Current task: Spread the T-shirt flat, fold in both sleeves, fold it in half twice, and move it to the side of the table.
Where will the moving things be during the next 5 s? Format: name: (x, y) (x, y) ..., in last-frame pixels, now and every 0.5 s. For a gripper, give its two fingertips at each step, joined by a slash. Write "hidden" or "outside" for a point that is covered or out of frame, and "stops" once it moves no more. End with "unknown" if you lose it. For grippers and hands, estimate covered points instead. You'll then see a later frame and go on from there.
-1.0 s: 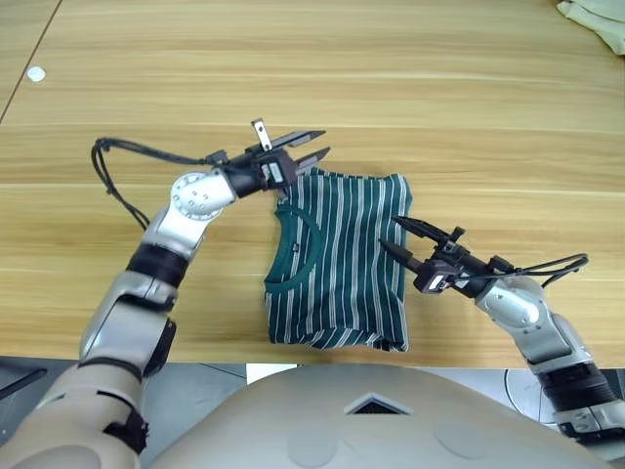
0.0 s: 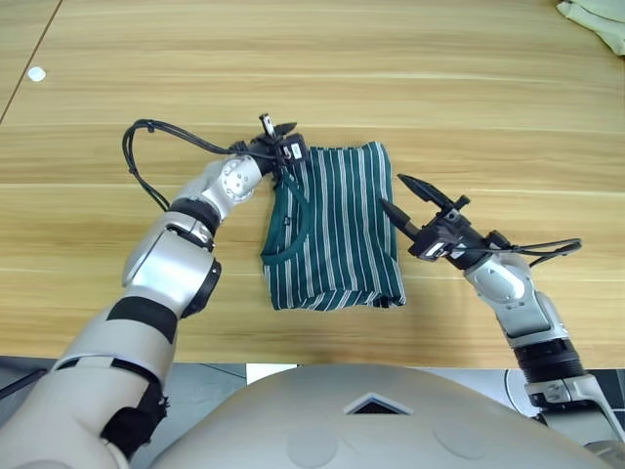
green striped T-shirt: (333, 229) (333, 229) (333, 229) (333, 229) (334, 229) (335, 230) (335, 230) (335, 228) (337, 207) (340, 184) (340, 177)
left gripper: (297, 123)/(302, 149) (287, 197)/(290, 217) (277, 270)/(277, 286) (277, 294)/(276, 311) (284, 283)/(282, 308) (291, 276)/(288, 304) (296, 283)/(293, 298) (292, 287)/(290, 291) (286, 244)/(286, 250) (291, 183)/(291, 188) (290, 159)/(291, 164)
right gripper: (397, 175)/(378, 197) (408, 218)/(396, 240) (419, 262)/(415, 283) (418, 280)/(417, 300) (411, 281)/(408, 300) (404, 279)/(401, 299) (397, 278)/(398, 296) (397, 281)/(398, 288) (397, 230)/(398, 236) (397, 160)/(396, 168) (389, 134)/(388, 143)

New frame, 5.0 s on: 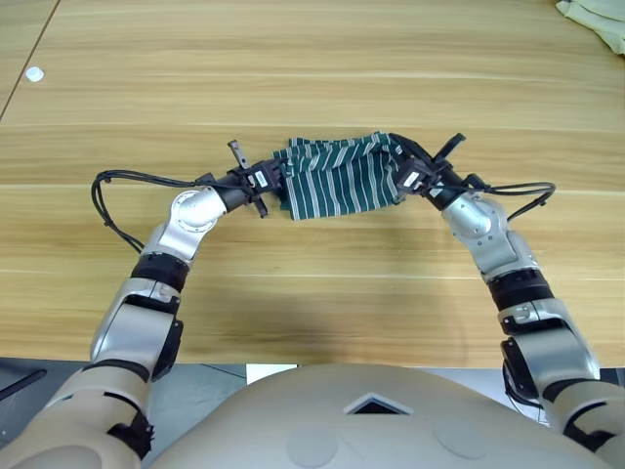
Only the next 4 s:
green striped T-shirt: (340, 177) (339, 162) (339, 153) (339, 153) (348, 149) (478, 165) (573, 186) (588, 197) (588, 197)
left gripper: (290, 159)/(291, 164) (282, 133)/(291, 145) (251, 99)/(267, 112) (197, 119)/(216, 121) (187, 138)/(205, 133) (188, 148)/(204, 142) (184, 145)/(202, 140) (193, 133)/(216, 132) (228, 124)/(258, 127)
right gripper: (389, 134)/(388, 143) (398, 112)/(389, 132) (427, 81)/(406, 107) (390, 89)/(367, 118) (372, 112)/(358, 130) (498, 163)/(490, 171) (530, 166)/(509, 172) (463, 134)/(423, 139) (453, 135)/(415, 140)

